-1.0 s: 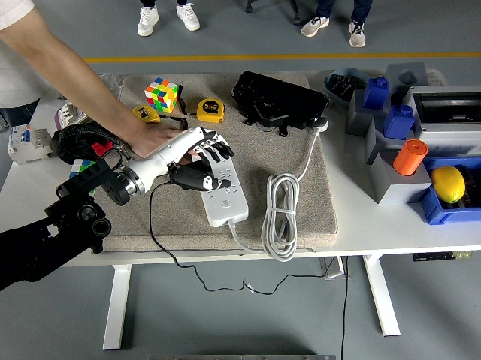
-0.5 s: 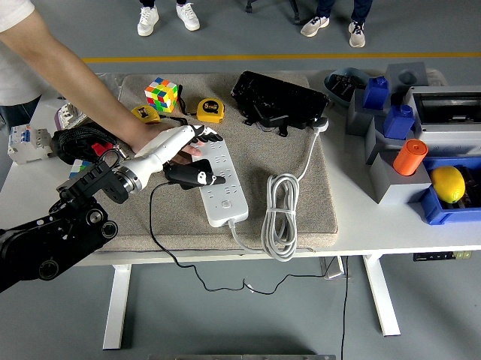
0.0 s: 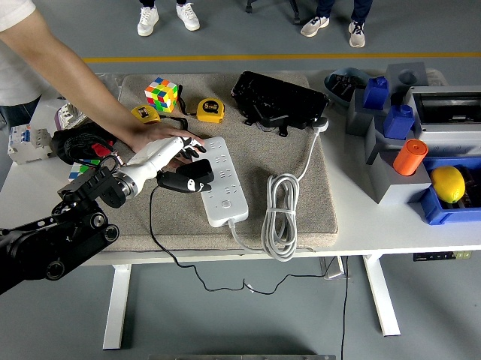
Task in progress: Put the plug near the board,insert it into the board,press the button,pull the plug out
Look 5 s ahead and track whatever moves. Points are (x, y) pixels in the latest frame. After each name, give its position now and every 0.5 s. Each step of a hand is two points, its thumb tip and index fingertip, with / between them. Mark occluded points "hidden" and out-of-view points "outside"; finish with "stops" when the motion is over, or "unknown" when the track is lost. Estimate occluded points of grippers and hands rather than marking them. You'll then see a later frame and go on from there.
black power adapter plug: (195, 173) (195, 173) (195, 173) (196, 172) (197, 167) (188, 156) (171, 152) (157, 158) (153, 167) (152, 170) (151, 170)
white and black robot hand: (210, 187)/(205, 151) (209, 185)/(203, 155) (207, 183)/(201, 159) (206, 182)/(200, 158) (208, 178)/(202, 154) (199, 167)/(192, 142) (183, 161)/(173, 138) (170, 166)/(158, 145) (166, 174)/(155, 152) (168, 176)/(155, 150) (172, 157)/(154, 127)
human hand: (188, 136)/(204, 143) (196, 131)/(211, 142) (206, 125)/(222, 139) (206, 125)/(222, 140) (207, 125)/(222, 140) (206, 125)/(223, 140) (132, 93)/(144, 104) (59, 61)/(65, 68) outside outside outside

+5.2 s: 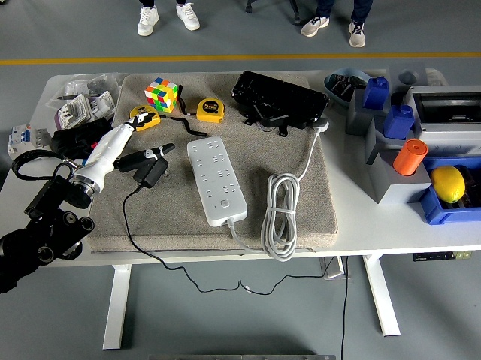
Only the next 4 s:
white and black robot hand: (174, 146)/(154, 114) (120, 120)/(109, 102) (76, 99)/(72, 93) (72, 101)/(67, 96) (76, 103)/(72, 97) (76, 103)/(73, 97) (76, 101)/(73, 96) stops

